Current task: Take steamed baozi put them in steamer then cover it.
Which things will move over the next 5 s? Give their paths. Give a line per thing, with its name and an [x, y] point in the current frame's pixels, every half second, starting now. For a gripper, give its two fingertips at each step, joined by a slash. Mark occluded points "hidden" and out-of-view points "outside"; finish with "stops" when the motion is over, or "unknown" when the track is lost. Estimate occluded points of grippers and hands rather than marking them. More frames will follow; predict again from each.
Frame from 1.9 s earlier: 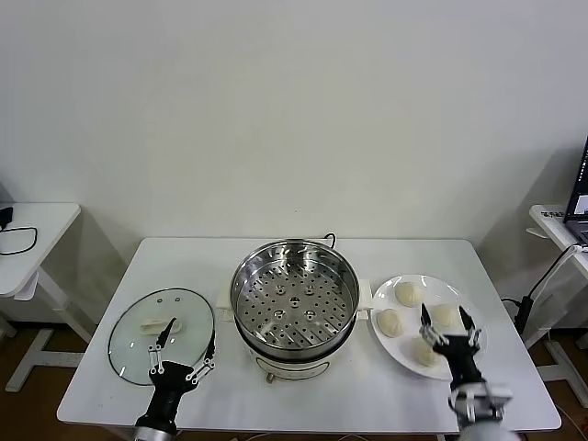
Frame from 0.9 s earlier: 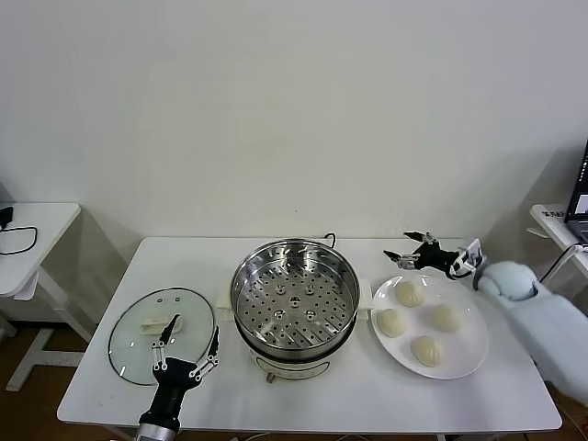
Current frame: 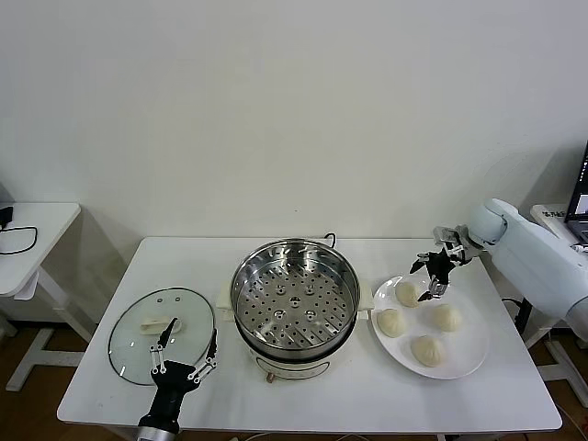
white baozi: [410, 293] [409, 292] [408, 291] [390, 262] [343, 243] [308, 258] [297, 269] [291, 273] stops
robot's right gripper: [417, 275]/[425, 303] [413, 282]/[422, 309] [410, 285]/[418, 307] [390, 251]/[403, 272] [326, 232]/[350, 247] [295, 260]/[322, 267] [287, 273]/[314, 278] [283, 271]/[316, 276] [320, 237]/[351, 257] [388, 256]/[405, 286] [396, 292]/[409, 322]

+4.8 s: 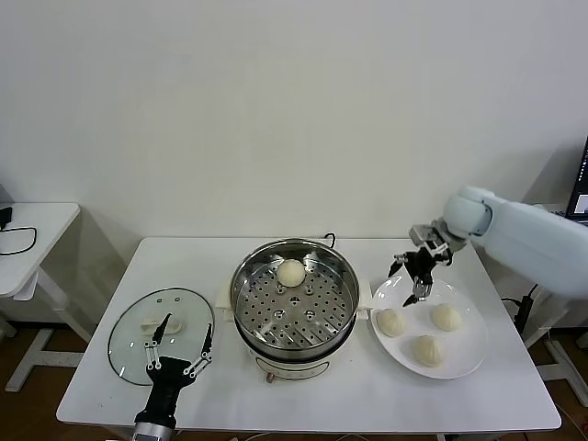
white baozi: [391, 322] [391, 322] [391, 322] [390, 309] [370, 266] [318, 264] [299, 280] [280, 295] [265, 308] stops
robot's right gripper: [396, 280]/[410, 310] [394, 304]/[405, 334] [391, 312]/[401, 339] [395, 303]/[404, 325] [369, 247]/[382, 270] [311, 258]/[324, 281] [276, 279]/[288, 302] [264, 292]/[277, 318] [267, 282]/[283, 314] [347, 248]/[365, 280] [418, 292]/[439, 324]

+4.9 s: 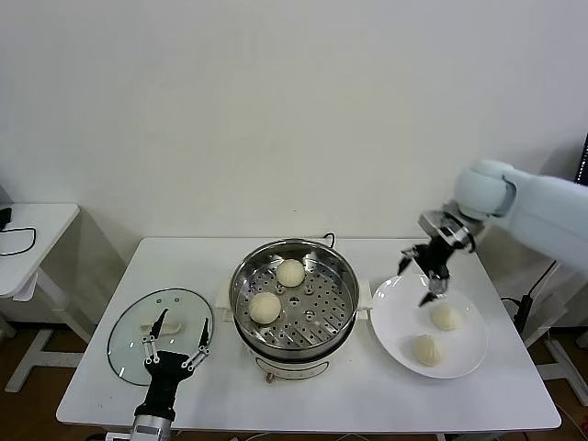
white baozi: [428, 350] [428, 350] [428, 350] [427, 350] [417, 317] [374, 312] [329, 309] [307, 313] [305, 322] [304, 328] [304, 328]
robot's right gripper: [408, 278]/[428, 310] [427, 319]/[448, 350] [424, 333]/[444, 365] [426, 339]/[441, 364] [413, 306]/[430, 329] [340, 257]/[366, 274] [302, 295]/[333, 299] [296, 319]/[327, 316] [295, 331]/[328, 323] [290, 318]/[328, 311] [337, 247]/[370, 268]

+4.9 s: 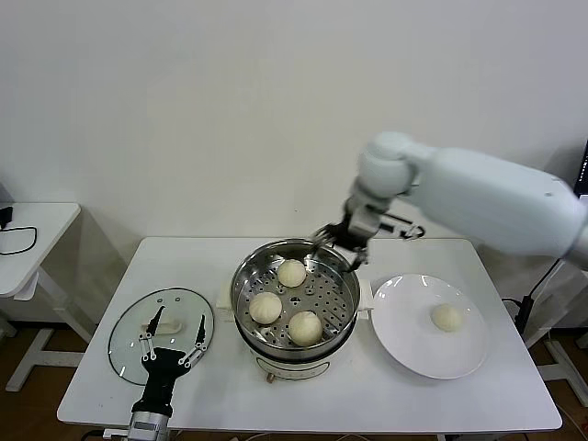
white baozi: [447, 317] [447, 317] [447, 317] [447, 317] [447, 317] [440, 302] [405, 270] [355, 261] [335, 276] [329, 285] [332, 290]
robot's right gripper: [323, 255]/[358, 272] [424, 248]/[441, 279] [455, 288]/[468, 318] [453, 302]/[465, 332] [449, 306]/[459, 333] [447, 300]/[456, 323] [403, 251]/[415, 273] [346, 253]/[360, 276] [332, 269]/[347, 291] [329, 273]/[346, 296] [329, 274]/[349, 301]

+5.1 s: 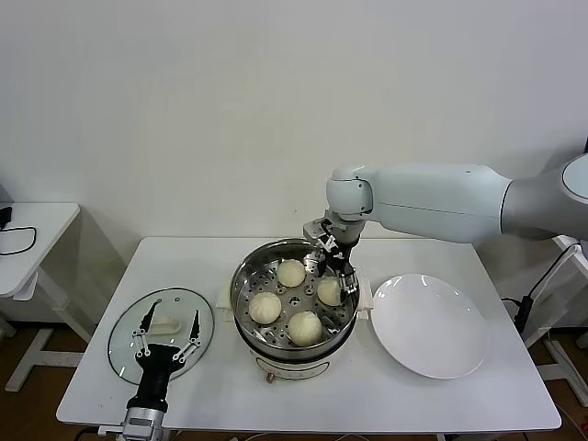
glass lid with white handle: [162, 336] [162, 336] [162, 336] [162, 336] [162, 336] [162, 336] [162, 336] [162, 336] [159, 336] [156, 336] [153, 307]
robot's left gripper: [154, 305]/[197, 313] [150, 300]/[193, 308] [143, 290]/[185, 301] [146, 296]/[179, 312] [143, 319]/[161, 338] [144, 317]/[156, 336] [151, 309]/[162, 327] [154, 299]/[164, 318] [157, 301]/[164, 315] [160, 309]/[161, 313] [131, 287]/[133, 290]
robot's right gripper: [328, 275]/[348, 302] [305, 265]/[323, 297] [294, 172]/[278, 208] [390, 170]/[354, 184] [432, 227]/[395, 230] [443, 256]/[406, 257] [448, 268]/[411, 269] [449, 272]/[412, 272] [451, 271]/[414, 271] stops

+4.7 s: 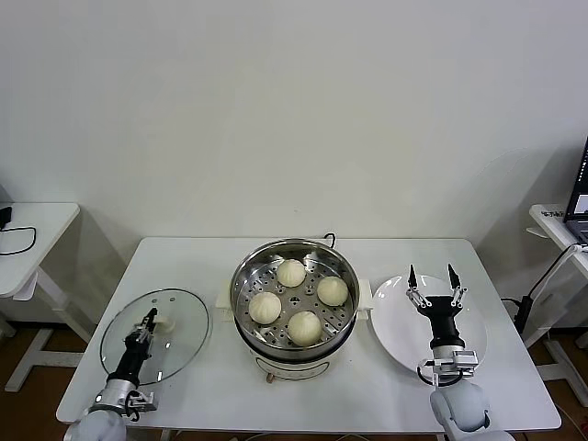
glass lid with white handle: [154, 336] [153, 287] [165, 252] [233, 270] [289, 287] [295, 294] stops
robot's left gripper: [156, 309]/[157, 311] [113, 259]/[116, 262] [157, 212]/[160, 215] [251, 229]/[253, 233] [292, 250]/[292, 254] [301, 258]/[301, 261] [302, 259]/[302, 262] [300, 260]/[300, 263] [298, 256]/[298, 268] [286, 255]/[291, 282] [228, 232]/[254, 259]
robot's right gripper: [454, 268]/[416, 268] [455, 275]/[417, 276] [463, 284]/[425, 283] [462, 286]/[425, 285] [465, 288]/[427, 286] [465, 288]/[427, 286] [465, 287]/[428, 285] [464, 287]/[427, 285] [466, 286]/[429, 285] [460, 281]/[423, 281] [457, 284]/[420, 284]

